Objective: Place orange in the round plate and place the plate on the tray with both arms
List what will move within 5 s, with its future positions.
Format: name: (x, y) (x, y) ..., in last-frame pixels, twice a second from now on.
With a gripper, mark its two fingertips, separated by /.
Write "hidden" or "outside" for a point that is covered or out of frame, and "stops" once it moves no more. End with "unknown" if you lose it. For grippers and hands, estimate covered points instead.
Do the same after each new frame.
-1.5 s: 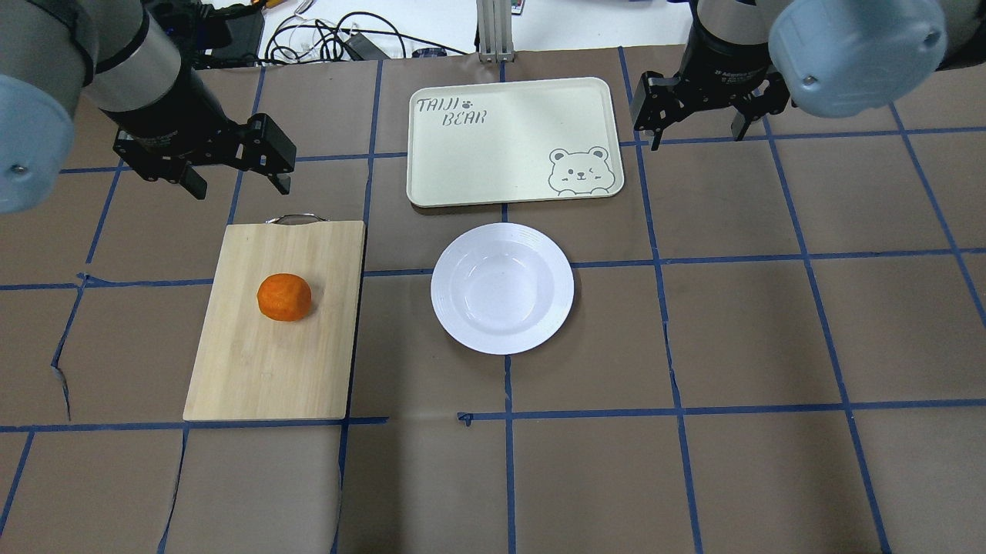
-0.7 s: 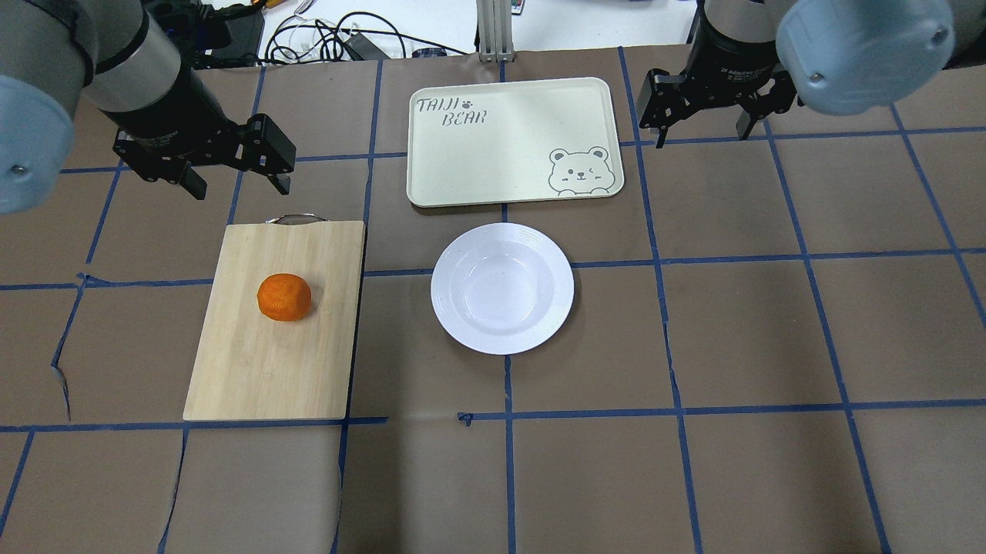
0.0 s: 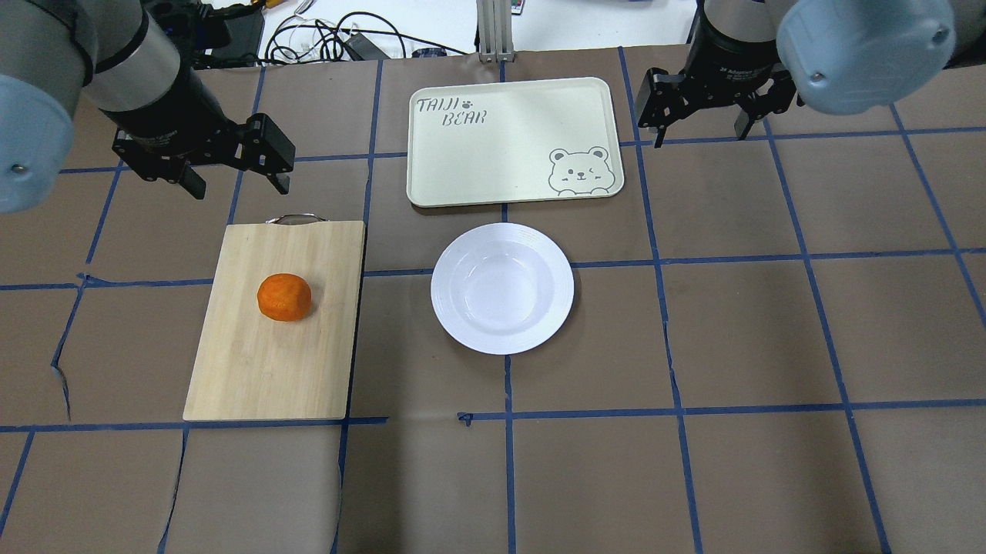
orange: (285, 297) (285, 297) (285, 297) (285, 297) (285, 297) (285, 297) (285, 297) (285, 297) (286, 292) (293, 254) (340, 209)
robot's left gripper: (205, 192)/(282, 187) (206, 193)/(283, 188) (203, 193)/(280, 186) (200, 204)/(274, 196) (183, 265)/(250, 250) (208, 282)/(268, 269) (227, 286)/(283, 276) (254, 291)/(307, 282) (262, 296)/(312, 288) (265, 282)/(305, 276) (314, 209)/(358, 201)

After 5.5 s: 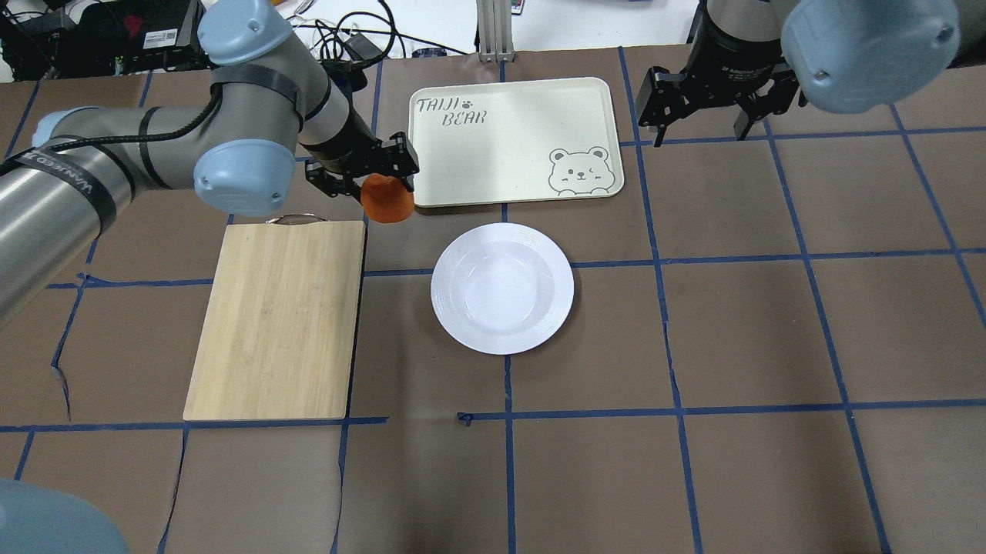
orange: (387, 197) (483, 244) (487, 268) stops
robot's left gripper: (419, 210)/(460, 196) (471, 252)/(510, 235) (470, 252)/(520, 230) (381, 202)/(436, 181) (241, 175)/(310, 161) (185, 196)/(262, 181) (176, 202)/(256, 186) stops
robot's right gripper: (659, 140)/(734, 135) (659, 140)/(735, 135) (661, 140)/(737, 135) (662, 140)/(737, 136) (616, 173)/(681, 178) (570, 245)/(623, 256) (539, 276)/(588, 288) (530, 285)/(577, 298) (528, 286)/(575, 301) (522, 292)/(563, 307) (525, 293)/(554, 304)

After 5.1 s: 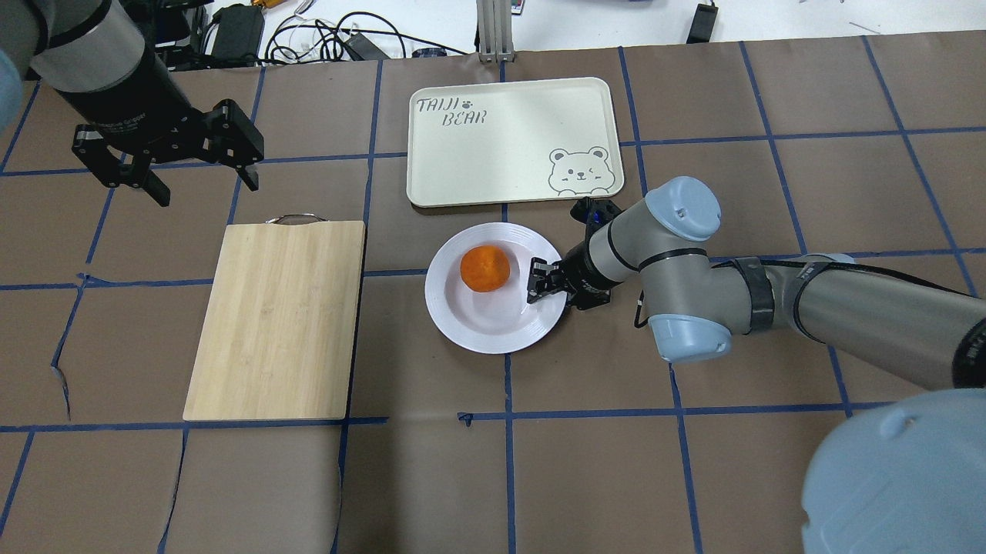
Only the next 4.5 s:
orange: (484, 268) (476, 261) (472, 226) (482, 155) (486, 117) (484, 129) (487, 133) (503, 128) stops
white round plate: (496, 288) (495, 280) (490, 248) (497, 175) (501, 136) (504, 141) stops
robot's right gripper: (526, 293)/(552, 303) (535, 289)/(540, 290) (529, 260)/(533, 262) (537, 188)/(540, 190) (539, 144)/(542, 146) (542, 153)/(547, 156) (549, 128)/(577, 143) (575, 85)/(620, 100) (608, 52)/(679, 55) (642, 110)/(718, 102)

